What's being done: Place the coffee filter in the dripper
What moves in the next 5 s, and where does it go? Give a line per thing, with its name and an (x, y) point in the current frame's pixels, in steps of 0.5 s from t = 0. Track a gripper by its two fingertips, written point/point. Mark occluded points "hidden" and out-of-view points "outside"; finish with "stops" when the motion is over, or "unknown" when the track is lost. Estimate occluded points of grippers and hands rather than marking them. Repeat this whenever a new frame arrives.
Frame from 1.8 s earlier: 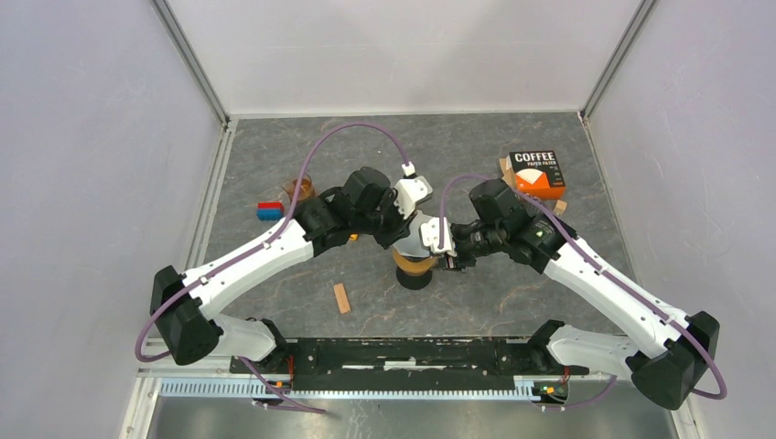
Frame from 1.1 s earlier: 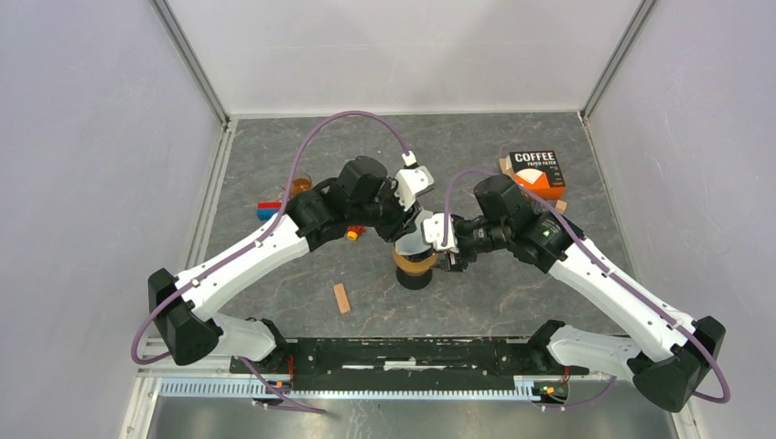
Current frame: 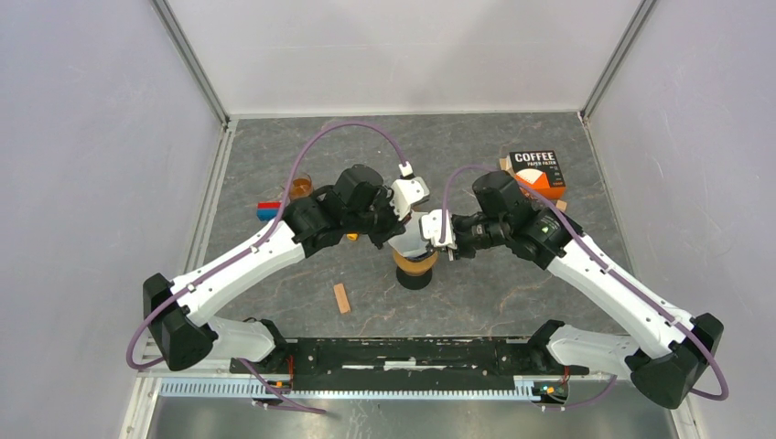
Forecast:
robot's left gripper: (405, 230)/(405, 230) (404, 230)/(404, 230) (404, 233)/(404, 233) (402, 227)/(404, 231) (400, 219)/(407, 233) (399, 210)/(410, 230) (392, 220)/(401, 238) stops
robot's right gripper: (427, 248)/(427, 248) (428, 253)/(428, 253) (427, 252)/(427, 252) (427, 255)/(427, 250) (429, 257)/(427, 246) (430, 262)/(426, 235) (433, 266)/(430, 242) stops

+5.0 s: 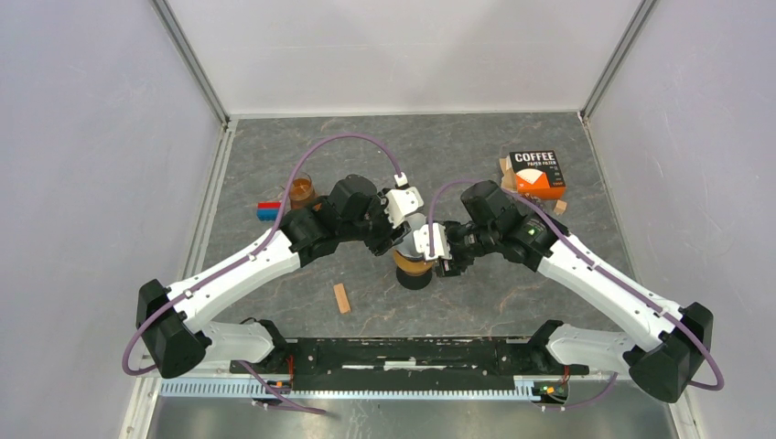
robot's left gripper: (393, 221)/(402, 239) (392, 218)/(403, 238) (394, 208)/(407, 234) (394, 203)/(408, 230) (390, 214)/(401, 241) (391, 223)/(402, 250) (392, 216)/(404, 248) (388, 201)/(403, 236) (368, 228)/(380, 261) (383, 262)/(388, 294) (394, 247)/(399, 276)
robot's right gripper: (432, 270)/(427, 244) (431, 266)/(425, 235) (434, 264)/(428, 232) (435, 261)/(431, 232) (436, 268)/(432, 244) (437, 273)/(432, 249) (435, 271)/(429, 239) (444, 264)/(442, 227) (454, 269)/(460, 238) (442, 283)/(447, 256) (430, 276)/(434, 251)

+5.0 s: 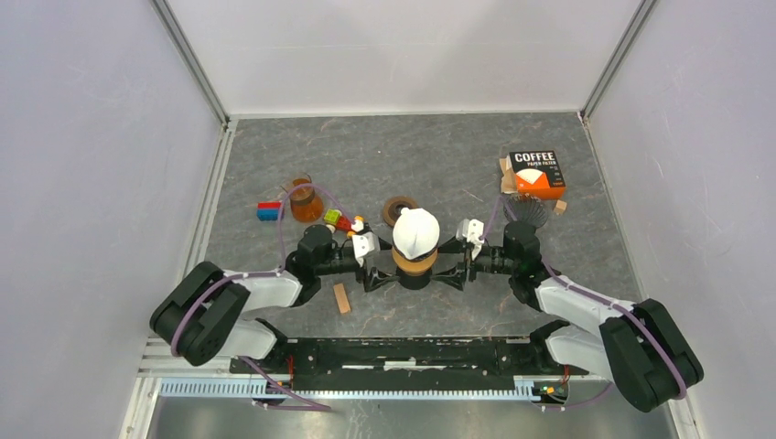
white paper coffee filter: (416, 232) (416, 232) (422, 226) (436, 208) (448, 194) (453, 190) stops
dripper with wooden collar and black stand: (415, 253) (415, 253) (419, 249) (433, 232) (444, 220) stops
amber glass carafe: (304, 200) (304, 200) (304, 200) (304, 200) (304, 200) (304, 200) (304, 200) (304, 200) (304, 200) (301, 199) (356, 244)
robot's left gripper: (394, 247)/(400, 276) (400, 246)/(405, 271) (405, 242)/(410, 266) (412, 229)/(420, 251) (424, 214)/(435, 234) (406, 213)/(422, 239) (311, 158)/(338, 170) (302, 190)/(320, 201) (303, 190)/(313, 196) (308, 196)/(308, 196) (359, 248)/(359, 248)
robot's right gripper: (430, 276)/(434, 251) (427, 270)/(432, 247) (429, 268)/(435, 246) (443, 256)/(452, 235) (460, 248)/(472, 228) (469, 246)/(483, 224) (476, 239)/(490, 216) (477, 243)/(492, 220) (478, 250)/(492, 228) (482, 251)/(497, 229) (523, 223)/(547, 208)

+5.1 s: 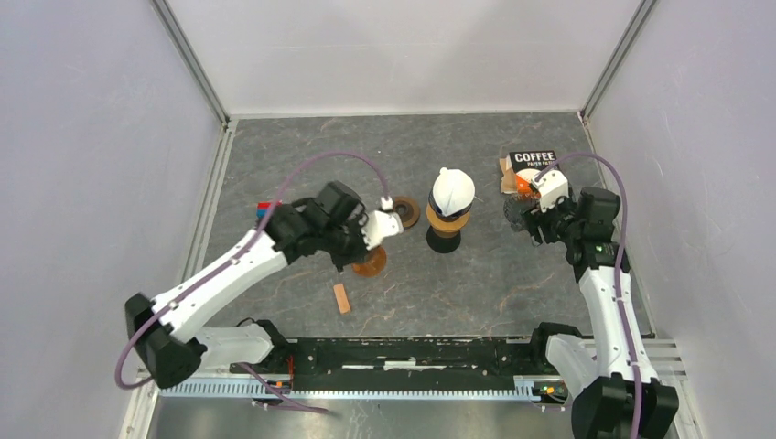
amber glass carafe: (367, 253) (387, 274) stops
brown wooden ring: (401, 212) (401, 212) (401, 212) (401, 212) (401, 212) (401, 212) (401, 212) (401, 212) (401, 212) (393, 204) (371, 168)
robot's left gripper: (363, 258)/(363, 258) (387, 280)/(387, 280) (393, 244)/(398, 275) (368, 178)/(381, 191) (384, 192)/(397, 202) (390, 191)/(401, 200) (386, 193)/(398, 201) (387, 191)/(400, 199) (391, 203)/(398, 208) (388, 198)/(388, 198) (366, 164)/(366, 164)
robot's right gripper: (525, 223)/(549, 209) (528, 232)/(552, 219) (524, 235)/(547, 221) (519, 238)/(540, 223) (517, 243)/(538, 229) (517, 245)/(538, 230) (517, 245)/(538, 230) (516, 246)/(536, 231) (515, 247)/(536, 232) (515, 243)/(535, 228) (487, 179)/(506, 153)

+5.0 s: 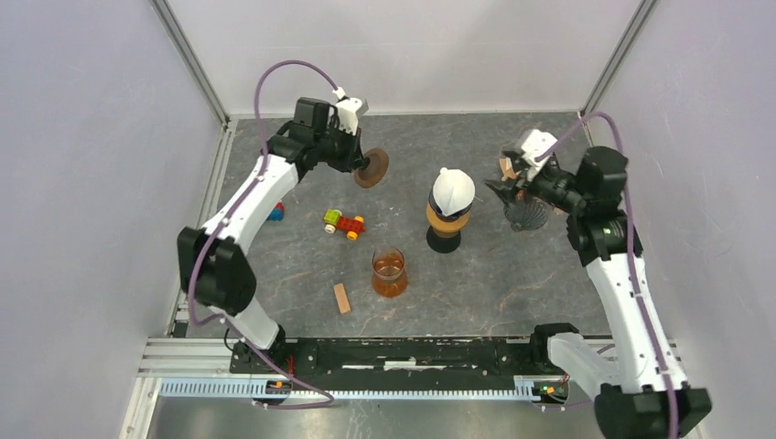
brown wooden ring: (371, 167) (391, 217) (387, 232) (386, 238) (387, 248) (383, 251) (385, 255) (387, 250) (388, 247) (389, 251) (387, 257)
robot's left gripper: (366, 164)/(366, 164) (386, 210)/(386, 210) (390, 225)/(390, 225) (376, 202)/(384, 211) (343, 206)/(355, 231) (371, 234)/(374, 245) (377, 246)/(377, 246) (377, 249)/(377, 249) (376, 244)/(376, 244) (377, 250)/(377, 250) (374, 255)/(375, 255)
robot's right gripper: (484, 179)/(503, 152) (411, 220)/(409, 181) (401, 231)/(396, 217) (398, 224)/(398, 224) (401, 254)/(401, 254) (400, 244)/(400, 244) (403, 245)/(403, 243) (415, 238)/(418, 219) stops

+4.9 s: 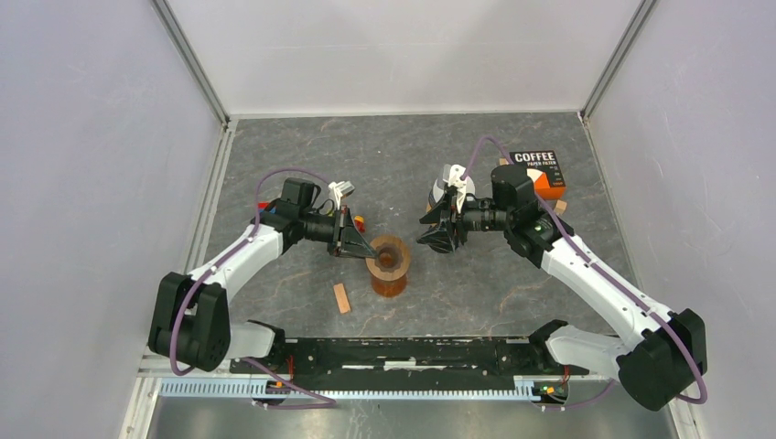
clear ribbed glass dripper: hidden hidden hidden hidden hidden (525, 212) (523, 210) (542, 138) (481, 151) (415, 171) (396, 179)
robot's left gripper: (375, 255)/(375, 255) (373, 255)/(375, 254) (368, 253)/(373, 252) (358, 239)/(372, 238) (343, 193)/(364, 201) (340, 193)/(362, 203) (340, 193)/(361, 202) (342, 169)/(363, 182) (377, 156)/(397, 174) (374, 154)/(390, 165) (383, 168)/(384, 169)
robot's right gripper: (417, 238)/(420, 221) (417, 239)/(420, 222) (417, 241)/(420, 223) (438, 235)/(445, 211) (526, 197)/(545, 185) (535, 214)/(553, 206) (541, 201)/(541, 201) (564, 130)/(564, 130) (457, 123)/(457, 123) (416, 158)/(416, 158) (413, 160)/(413, 160)

